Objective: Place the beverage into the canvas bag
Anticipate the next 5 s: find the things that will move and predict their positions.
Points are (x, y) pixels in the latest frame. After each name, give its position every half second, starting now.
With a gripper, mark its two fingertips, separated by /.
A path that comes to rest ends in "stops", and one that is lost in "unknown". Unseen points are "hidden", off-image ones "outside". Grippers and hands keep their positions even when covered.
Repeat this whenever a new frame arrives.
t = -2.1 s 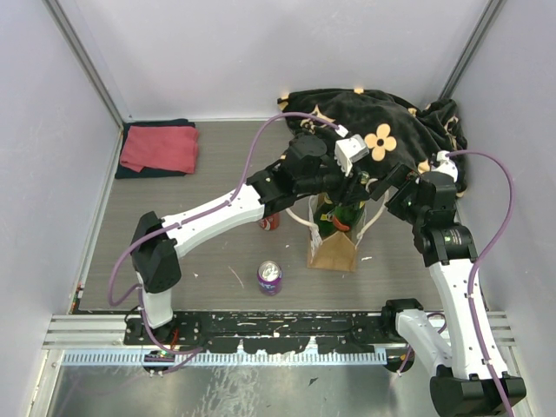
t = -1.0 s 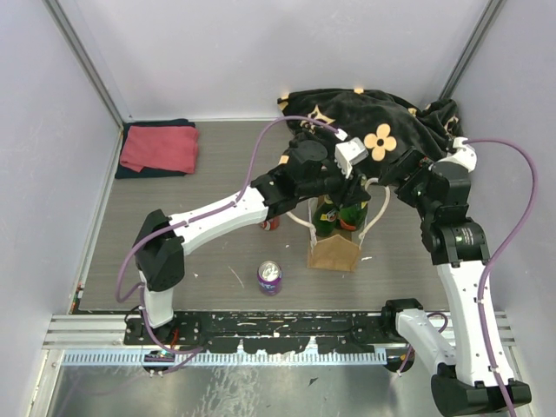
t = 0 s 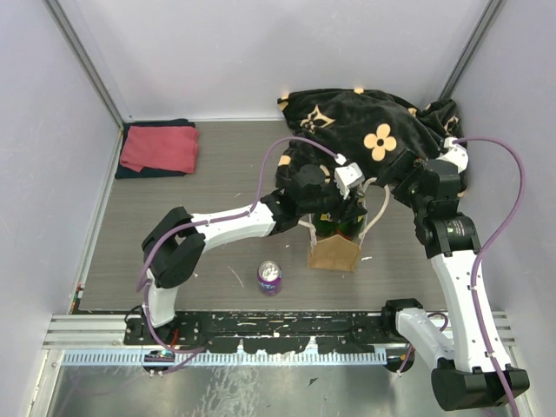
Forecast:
robot's left gripper: (358, 198)/(365, 208) (355, 203)/(360, 214) (346, 214)/(351, 225) (357, 206)/(363, 217) (357, 208)/(363, 219) (357, 205)/(366, 222) (359, 196)/(371, 220) (358, 190)/(371, 216) (303, 151)/(324, 172) (248, 177)/(271, 192) (258, 190)/(279, 206)
robot's right gripper: (383, 170)/(412, 188) (380, 171)/(409, 189) (379, 174)/(408, 191) (378, 175)/(407, 192) (378, 174)/(407, 192) (378, 175)/(406, 192) (377, 175)/(405, 192) (376, 175)/(404, 192) (378, 174)/(406, 192) (374, 179)/(402, 197) (374, 184)/(403, 201)

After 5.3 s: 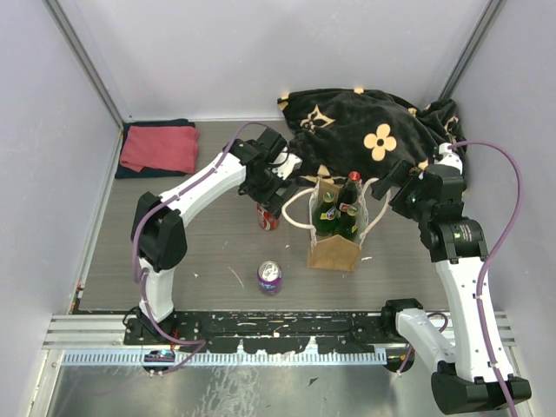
red soda can: (268, 214) (268, 214) (268, 205) (267, 155) (296, 162) (330, 202) (329, 215) (327, 222) (328, 228) (328, 232) (328, 237)
robot's left gripper: (256, 199)/(277, 216) (254, 198)/(275, 216) (258, 203)/(273, 216) (236, 170)/(253, 181) (293, 155)/(306, 178) (318, 184)/(326, 208) (317, 196)/(325, 219) (316, 205)/(324, 227) (317, 216)/(324, 236) (318, 221)/(325, 240) (316, 228)/(324, 246)
robot's right gripper: (374, 185)/(404, 201) (375, 186)/(405, 203) (375, 188)/(405, 204) (377, 185)/(408, 201) (378, 186)/(408, 202) (379, 187)/(409, 203) (379, 191)/(410, 206) (380, 193)/(411, 208) (380, 195)/(411, 211) (381, 197)/(413, 211) (383, 199)/(416, 213)

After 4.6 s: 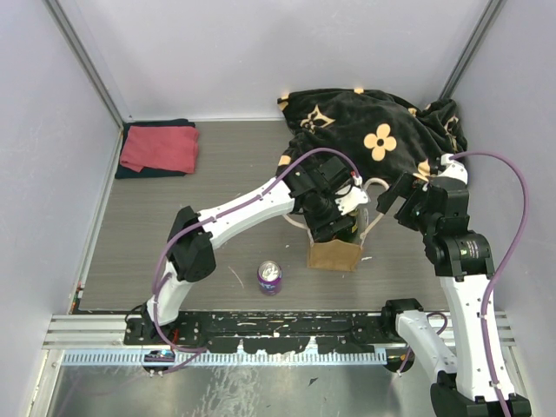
purple soda can: (269, 278) (269, 278) (269, 278) (269, 278) (269, 278) (269, 278) (269, 278) (269, 278) (271, 272) (285, 221) (312, 204)
robot's left gripper: (317, 221)/(325, 240) (316, 228)/(324, 246) (316, 225)/(324, 244) (316, 221)/(327, 244) (284, 190)/(300, 222) (243, 241)/(256, 269) (259, 249)/(273, 275) (267, 256)/(280, 282) (266, 264)/(275, 282) (272, 214)/(283, 235) (300, 176)/(313, 197)
robot's right gripper: (381, 197)/(413, 212) (383, 200)/(416, 214) (382, 202)/(415, 216) (382, 202)/(414, 216) (382, 204)/(415, 218) (382, 206)/(415, 220) (384, 205)/(417, 220) stops

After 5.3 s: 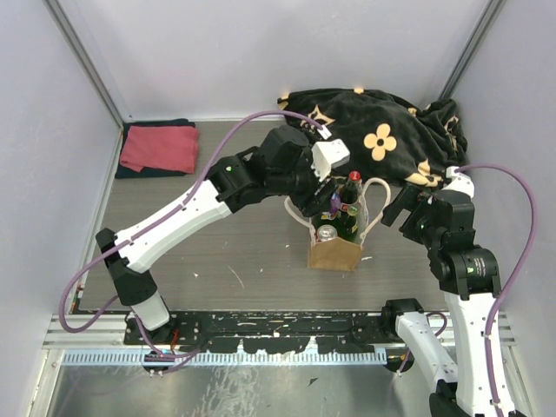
purple soda can: (328, 201) (336, 214) (347, 234) (350, 241) hidden (349, 240) (347, 240) (347, 240) hidden hidden hidden
robot's left gripper: (317, 184)/(329, 205) (326, 199)/(338, 219) (339, 220)/(349, 241) (345, 231)/(355, 251) (348, 233)/(358, 253) (342, 228)/(354, 244) (341, 226)/(354, 239) (341, 230)/(355, 244) (340, 234)/(353, 249) (339, 237)/(352, 252) (341, 235)/(355, 254)
robot's right gripper: (386, 209)/(419, 224) (387, 212)/(421, 226) (387, 213)/(421, 228) (388, 215)/(422, 229) (390, 216)/(425, 230) (389, 218)/(423, 232) (388, 220)/(422, 233) stops

